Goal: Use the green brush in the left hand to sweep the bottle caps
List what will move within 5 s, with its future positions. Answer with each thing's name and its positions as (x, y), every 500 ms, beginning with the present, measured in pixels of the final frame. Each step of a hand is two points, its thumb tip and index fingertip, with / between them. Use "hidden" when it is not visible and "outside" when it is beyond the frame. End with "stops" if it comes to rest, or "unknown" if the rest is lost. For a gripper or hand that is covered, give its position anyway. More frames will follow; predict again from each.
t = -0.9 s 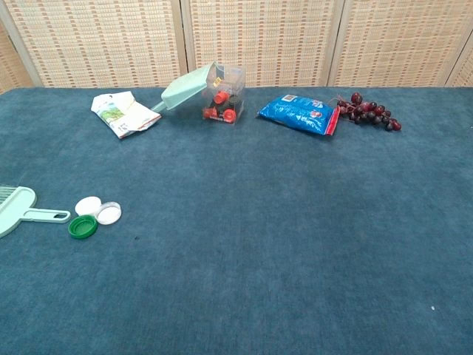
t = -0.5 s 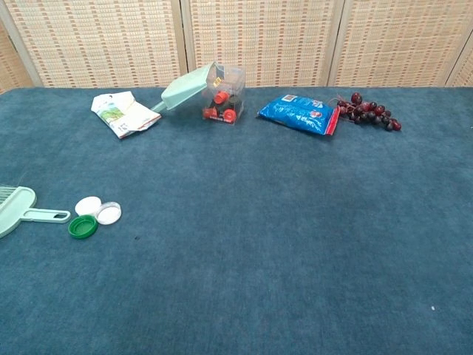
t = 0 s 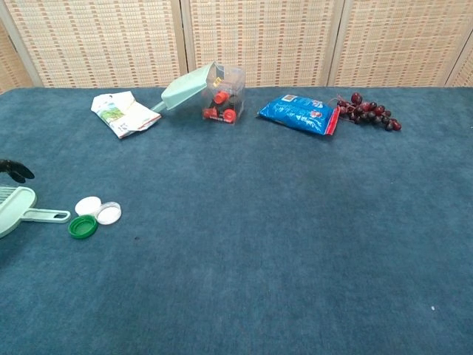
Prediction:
mint green brush: (16, 209) (16, 209) (16, 210) (12, 215) (13, 186) (20, 170) (55, 192) (95, 190) (147, 173) (100, 155) (26, 176)
white bottle cap: (88, 206) (88, 206) (88, 206) (88, 206) (88, 206) (88, 206) (91, 205) (111, 199) (155, 189) (172, 186) (172, 186)
translucent white bottle cap: (108, 213) (108, 213) (108, 213) (108, 213) (108, 213) (108, 213) (109, 213) (121, 213) (158, 216) (173, 217) (173, 217)
green bottle cap: (83, 226) (83, 226) (83, 226) (83, 226) (83, 226) (83, 226) (85, 227) (101, 229) (147, 237) (165, 240) (165, 240)
left robot hand: (0, 219)/(24, 182) (16, 226)/(34, 195) (27, 230)/(39, 205) (26, 226)/(30, 212) (33, 189)/(33, 176) (23, 144)/(33, 139) (60, 169)/(69, 164) (101, 166)/(111, 162) (152, 147)/(163, 145) (107, 129)/(118, 127) (36, 172)/(42, 163)

